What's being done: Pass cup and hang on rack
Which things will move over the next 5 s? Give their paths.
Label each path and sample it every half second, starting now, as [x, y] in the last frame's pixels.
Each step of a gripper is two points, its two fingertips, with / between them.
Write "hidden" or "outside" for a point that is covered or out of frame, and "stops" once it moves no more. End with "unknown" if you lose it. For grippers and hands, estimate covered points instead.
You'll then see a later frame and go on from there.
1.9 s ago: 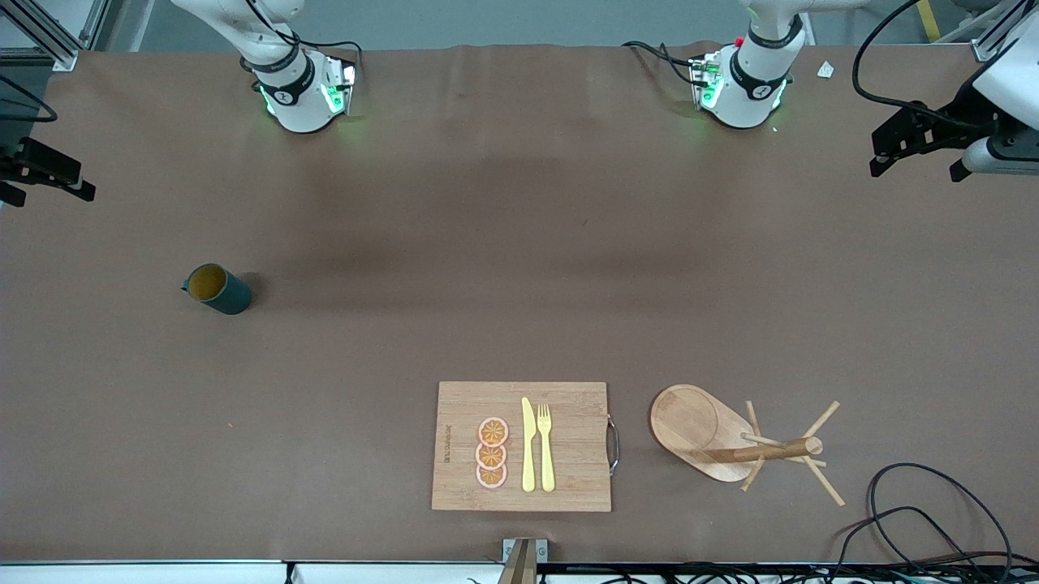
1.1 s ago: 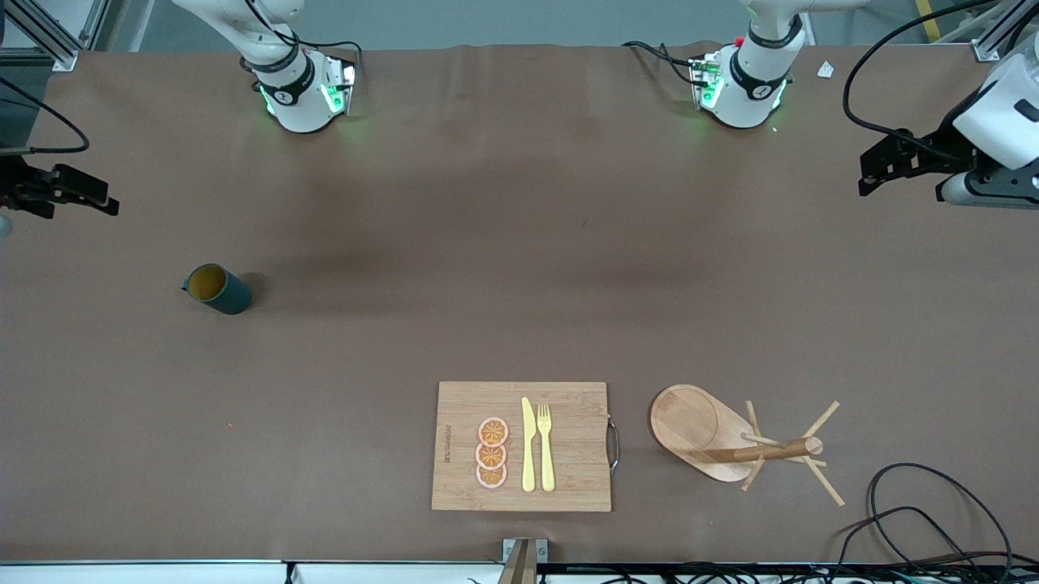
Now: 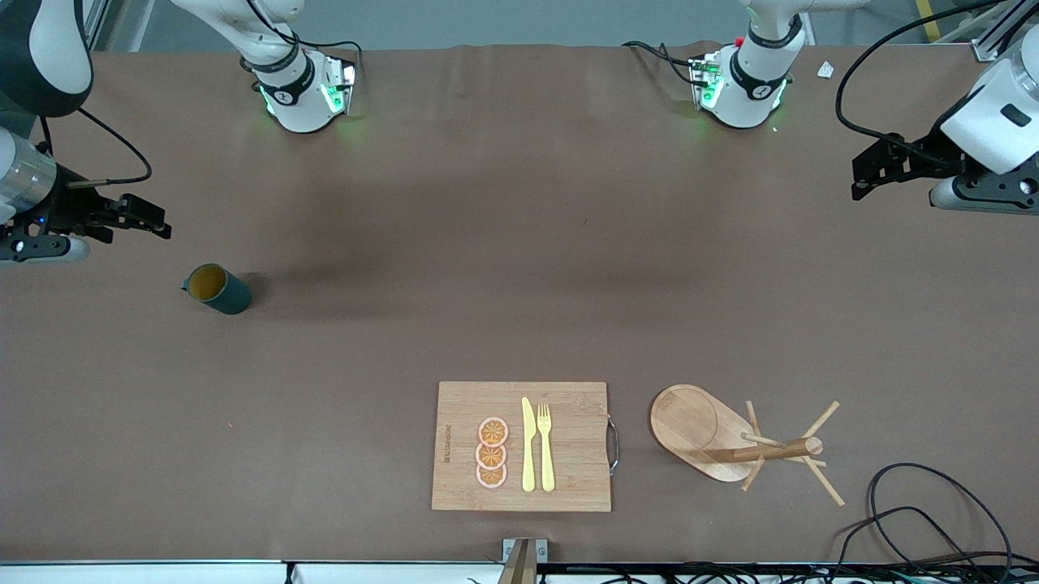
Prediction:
robot's left gripper: [856, 195]/[927, 201] [856, 195]/[927, 201] [854, 195]/[925, 201] [852, 195]/[923, 201] [851, 195]/[922, 201] [851, 195]/[922, 201] [839, 194]/[910, 199] stops
robot's right gripper: [114, 237]/[167, 233] [120, 243]/[173, 239] [135, 248]/[186, 245] [156, 252]/[203, 250] [124, 245]/[175, 242] [39, 204]/[103, 199] [53, 215]/[114, 209] [57, 219]/[118, 213] [115, 252]/[167, 249] [155, 267]/[202, 266] [174, 286]/[216, 288]

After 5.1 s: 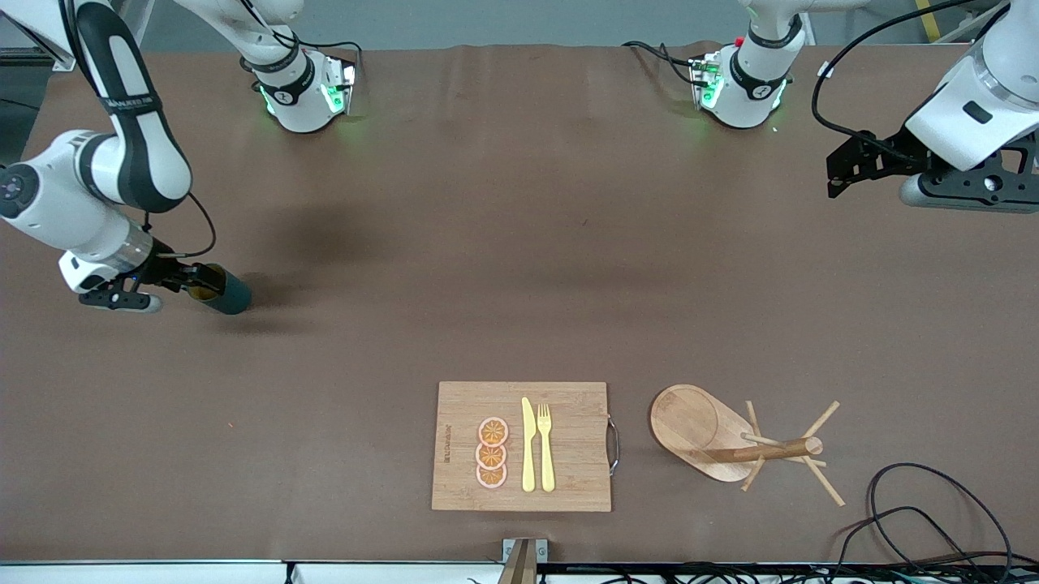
dark teal cup: [218, 289] [218, 289] [218, 289] [218, 289] [219, 289] [232, 288] [266, 269] [333, 242] [421, 224] [515, 225] [536, 223]
robot's right gripper: [179, 287]/[220, 290] [200, 291]/[240, 295] [206, 293]/[246, 297] [218, 285]/[257, 288] [234, 289]/[245, 290] [237, 290]/[239, 290] [271, 270]/[273, 271] [338, 248]/[340, 249] [449, 219]/[451, 220] [531, 235]/[532, 237] [563, 235]/[564, 237]

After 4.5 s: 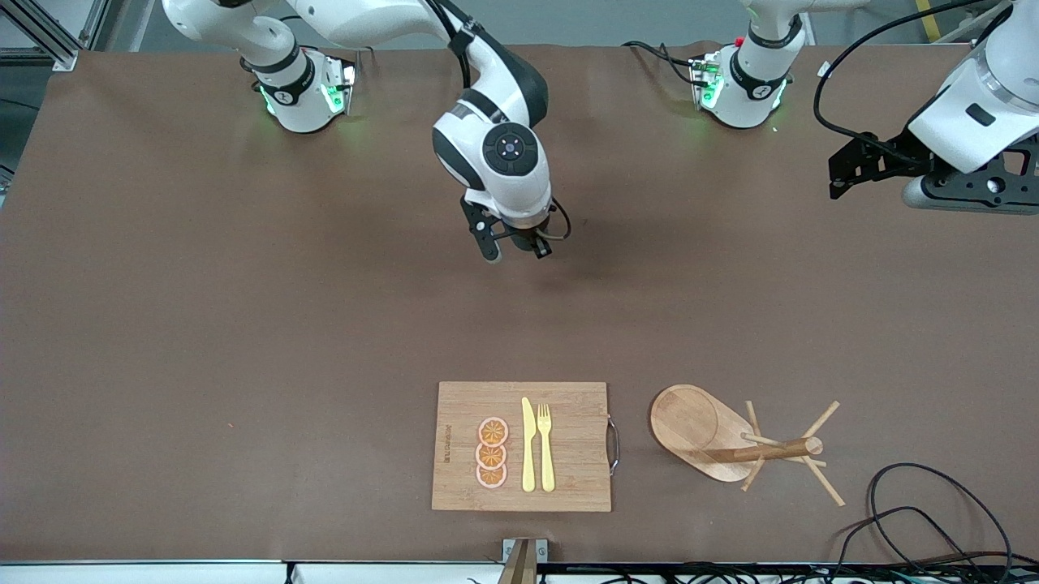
dark teal cup: [521, 225] [537, 223] [553, 220] [567, 217] stops
robot's left gripper: [834, 194]/[904, 199] [834, 194]/[904, 199] [834, 194]/[904, 199] [834, 194]/[905, 199] [834, 194]/[905, 199] [837, 194]/[907, 199] [827, 186]/[897, 184] [701, 188]/[762, 174] [590, 178]/[638, 156] [557, 160]/[596, 138] [547, 170]/[582, 149]
robot's right gripper: [533, 237]/[534, 239] [564, 234]/[565, 236] [573, 231]/[574, 233] [575, 226]/[577, 228] [571, 224]/[583, 240] [532, 227]/[557, 263] [432, 232]/[471, 267] [291, 255]/[346, 271] [133, 267]/[192, 268] [103, 264]/[164, 254] [85, 262]/[143, 246]

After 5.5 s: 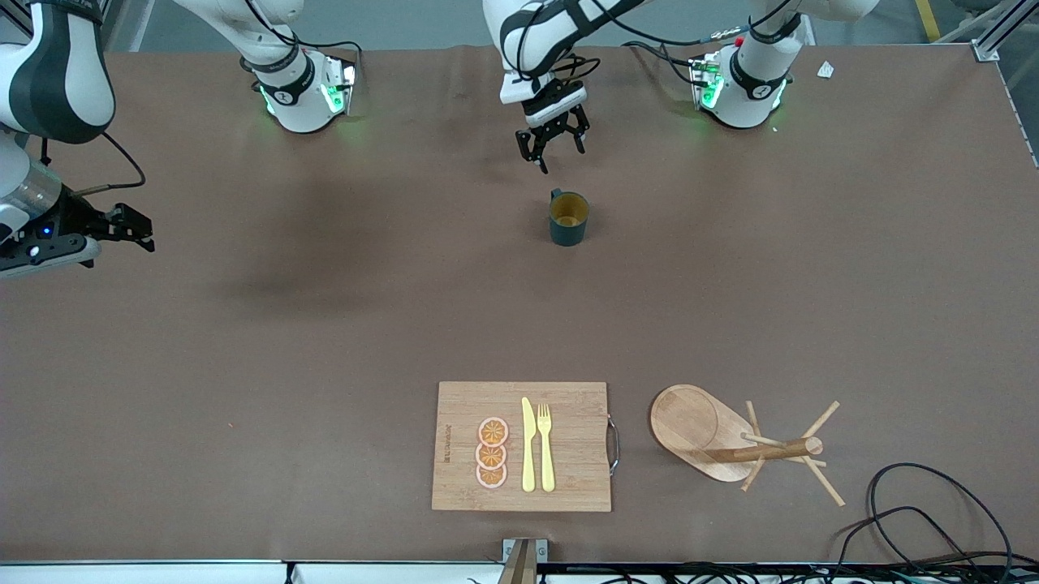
dark teal cup: [567, 217] [567, 217] [567, 217] [567, 217] [567, 217] [567, 218] [568, 219] [568, 220] [562, 228] [551, 238] [560, 268]
robot's left gripper: [546, 171]/[580, 152] [552, 185]/[585, 167] [550, 186]/[583, 169] [549, 193]/[582, 177] [550, 197]/[583, 182] [547, 204]/[577, 192] [555, 207]/[568, 202] [557, 210]/[564, 207] [545, 214]/[553, 210] [525, 221]/[532, 216] [533, 255]/[540, 247]
robot's right gripper: [93, 262]/[149, 247] [94, 262]/[150, 247] [96, 262]/[152, 247] [97, 262]/[153, 247] [98, 262]/[154, 247] [98, 262]/[154, 247] [101, 263]/[157, 247] [101, 263]/[157, 247] [102, 263]/[157, 247] [104, 263]/[159, 247] [100, 242]/[159, 233]

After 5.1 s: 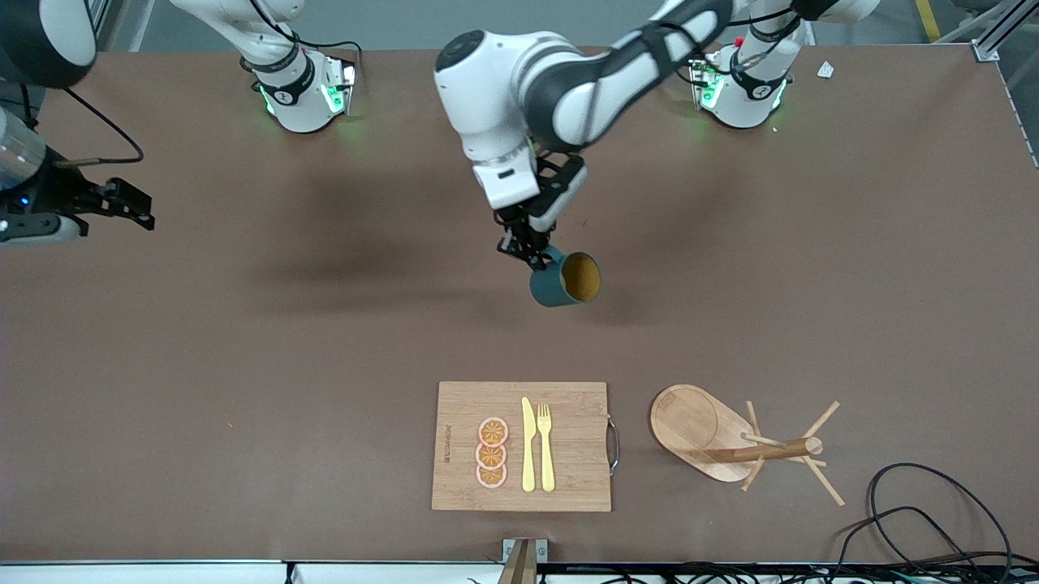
dark teal cup: [565, 279] [617, 327] [655, 369] [676, 394] [690, 415] [713, 430] [742, 443] stops
robot's left gripper: [540, 266]/[546, 258] [591, 319]/[595, 308] [649, 357]/[650, 345] [676, 385]/[676, 373] [691, 406]/[689, 393] [723, 426]/[719, 412] [753, 437]/[748, 423] [758, 440]/[753, 427] [767, 451]/[756, 418] [781, 440]/[770, 384] [788, 343]/[831, 317]
robot's right gripper: [88, 230]/[150, 224] [54, 207]/[120, 203] [25, 187]/[96, 184] outside/[42, 173] outside/[47, 169] outside/[41, 169] [2, 176]/[76, 183] [2, 177]/[76, 184] [1, 177]/[75, 184] stops

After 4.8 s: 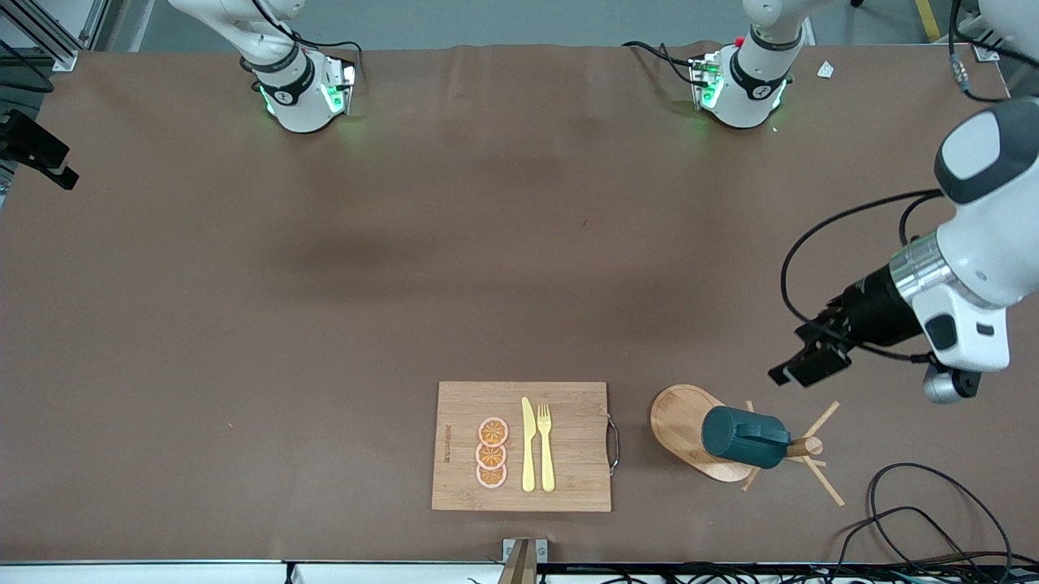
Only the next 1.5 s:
robot's left gripper: [776, 379]/[798, 339] [816, 297]/[876, 283] [855, 202]/[926, 193] [864, 176]/[934, 168]
robot's right gripper: outside/[72, 184] outside/[62, 182] stops

